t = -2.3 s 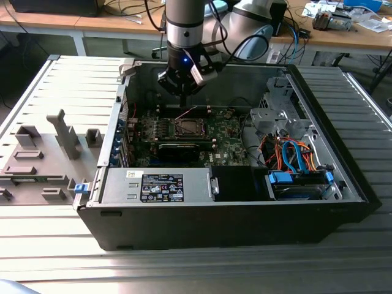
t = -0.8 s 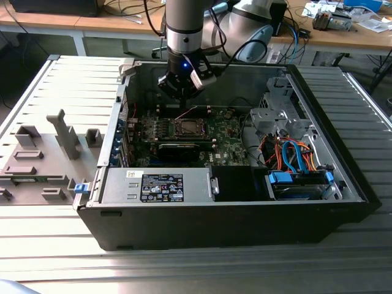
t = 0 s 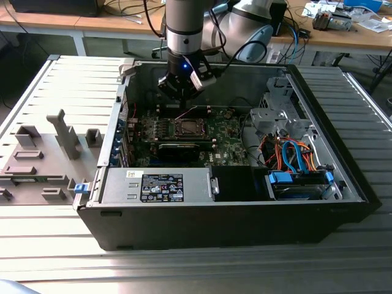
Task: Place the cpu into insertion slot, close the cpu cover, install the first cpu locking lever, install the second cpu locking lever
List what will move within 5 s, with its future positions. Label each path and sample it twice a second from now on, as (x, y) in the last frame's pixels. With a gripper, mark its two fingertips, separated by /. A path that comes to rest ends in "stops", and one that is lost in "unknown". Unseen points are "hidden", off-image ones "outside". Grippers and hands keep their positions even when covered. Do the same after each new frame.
gripper: (183, 110)/(183, 110) (183, 110)/(183, 110) (183, 110)/(183, 110) (183, 111)/(183, 111) (183, 111)/(183, 111) (183, 111)/(183, 111) (183, 113)/(183, 113) (184, 115)/(184, 115) (186, 116)/(185, 116) (188, 117)/(188, 117) (191, 118)/(191, 118)

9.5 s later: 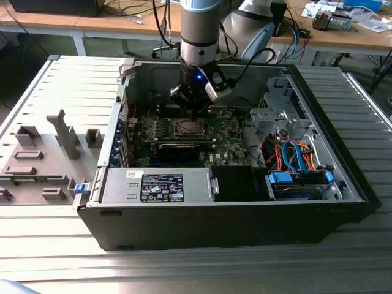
gripper: (194, 119)/(194, 119) (194, 119)/(194, 119) (194, 118)/(194, 118) (195, 116)/(194, 116) (195, 113)/(195, 114) (195, 110)/(195, 110) (195, 106)/(195, 106) stops

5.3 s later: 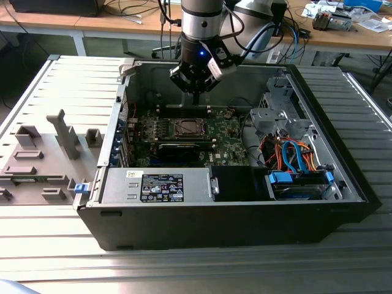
gripper: (196, 104)/(195, 104) (196, 106)/(196, 106) (196, 109)/(196, 109) (196, 108)/(196, 108) (196, 108)/(196, 108) (196, 110)/(196, 110) (196, 111)/(196, 111) (196, 115)/(196, 115) stops

